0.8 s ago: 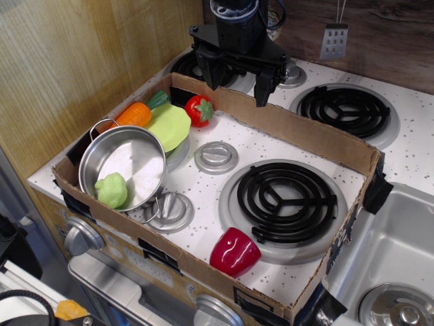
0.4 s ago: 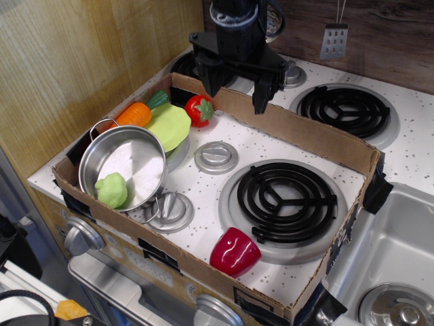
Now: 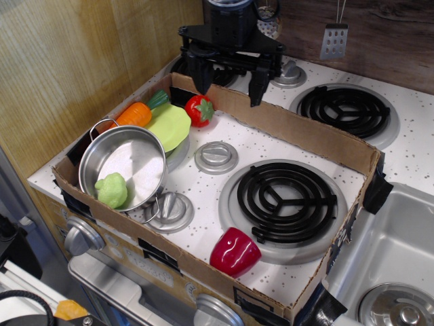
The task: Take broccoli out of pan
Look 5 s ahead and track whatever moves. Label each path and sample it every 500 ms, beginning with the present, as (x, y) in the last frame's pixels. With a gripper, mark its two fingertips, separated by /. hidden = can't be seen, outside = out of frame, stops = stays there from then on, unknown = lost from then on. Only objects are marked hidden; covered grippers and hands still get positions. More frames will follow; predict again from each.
green toy broccoli: (111, 190) (111, 190) (111, 190) (111, 190) (111, 190) (111, 190) (116, 190) (116, 191) (113, 160) (150, 115) (231, 98)
black robot gripper: (203, 93)/(255, 105) (159, 101)/(211, 114) (126, 116)/(179, 129) (111, 141)/(163, 154) (96, 166)/(147, 179) (93, 182)/(145, 193) (97, 190)/(142, 199) (99, 193)/(134, 199) (96, 163)/(132, 168) (132, 118)/(171, 122) (214, 101)/(250, 105)

